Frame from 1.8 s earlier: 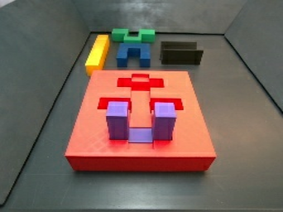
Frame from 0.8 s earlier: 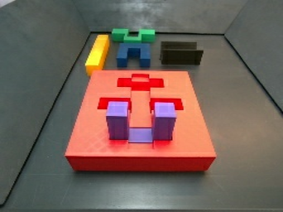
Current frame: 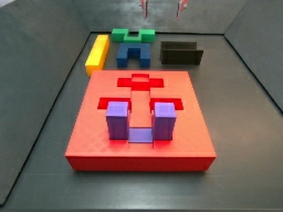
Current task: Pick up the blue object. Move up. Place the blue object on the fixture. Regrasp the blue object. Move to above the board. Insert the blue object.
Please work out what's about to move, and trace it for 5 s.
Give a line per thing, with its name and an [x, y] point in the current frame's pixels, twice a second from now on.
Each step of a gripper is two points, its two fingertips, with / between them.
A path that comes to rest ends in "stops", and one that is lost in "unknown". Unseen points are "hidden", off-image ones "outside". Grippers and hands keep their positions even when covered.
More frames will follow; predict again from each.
gripper: [177, 17]/[146, 16] [169, 35]/[140, 33] [165, 43]/[137, 42] [159, 49]/[131, 47] [157, 53]/[130, 51] [155, 57]/[129, 54] [155, 57]/[128, 55] [156, 58]/[130, 55] [158, 60]/[131, 58] [152, 62]/[126, 58] [153, 62]/[127, 59]

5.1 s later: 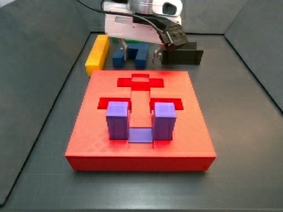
blue U-shaped block: [131, 55] [131, 55] [130, 54] [129, 53] [129, 53] [128, 47] [129, 36] [134, 32] [146, 25] [162, 19] [174, 16]
gripper: [153, 63]/[127, 59] [153, 63]/[127, 59] [146, 61]/[134, 59] [145, 58]/[134, 56] [145, 58]/[133, 57] [145, 57]/[134, 56] [146, 44]/[133, 42] [153, 33]/[140, 33] [166, 22]/[152, 23] [183, 13]/[169, 15] [199, 8]/[184, 11]

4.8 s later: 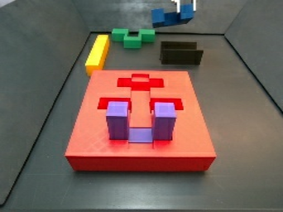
blue U-shaped block: [172, 17] [177, 15] [181, 13] [185, 13] [186, 17] [186, 21] [186, 25] [187, 31] [186, 37] [184, 39] [184, 41]
gripper: [194, 10]/[179, 12] [207, 7]/[192, 10] [209, 5]/[194, 7] [209, 4]/[193, 4] [212, 7]/[197, 8] [207, 12]/[193, 13] [208, 16]/[194, 16] [209, 25]/[196, 25] [208, 29]/[195, 29] [206, 34]/[193, 34] [205, 38]/[192, 37]

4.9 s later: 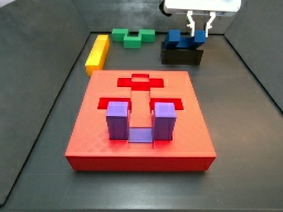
gripper: [205, 37]/[192, 36] [204, 42]/[191, 41] [212, 40]/[184, 39] [215, 22]/[186, 21] [215, 22]/[188, 16] [213, 21]/[188, 15] [211, 18]/[187, 15] [211, 16]/[187, 17] [215, 17]/[188, 21] [223, 20]/[195, 23] [231, 24]/[202, 25]

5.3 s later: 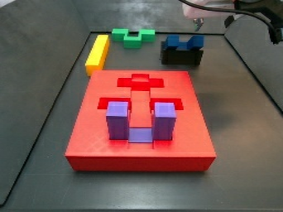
blue U-shaped block: [184, 44] [184, 44] [184, 44] [184, 44] [184, 44] [183, 44] [182, 44] [181, 44] [180, 44] [180, 44] [185, 13]
gripper: [226, 24]/[197, 27] [220, 28]/[192, 32] [215, 31]/[187, 35] [210, 36]/[182, 40] [209, 38]/[181, 42] [207, 40]/[179, 44] [208, 40]/[180, 42] [200, 40]/[187, 41] [199, 39]/[186, 40] [199, 39]/[186, 40] [207, 6]/[192, 7]

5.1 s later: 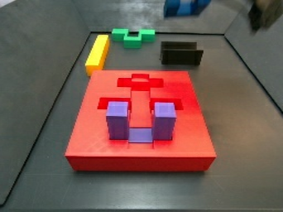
blue U-shaped block: [186, 5] hidden hidden [119, 0] [116, 0] [128, 0] [158, 6] [163, 28] [153, 42] [147, 53] [148, 55]
gripper: outside outside outside outside outside outside outside [196, 6]/[173, 6] [178, 25]/[159, 25] [175, 37]/[156, 37] [173, 40]/[154, 40]

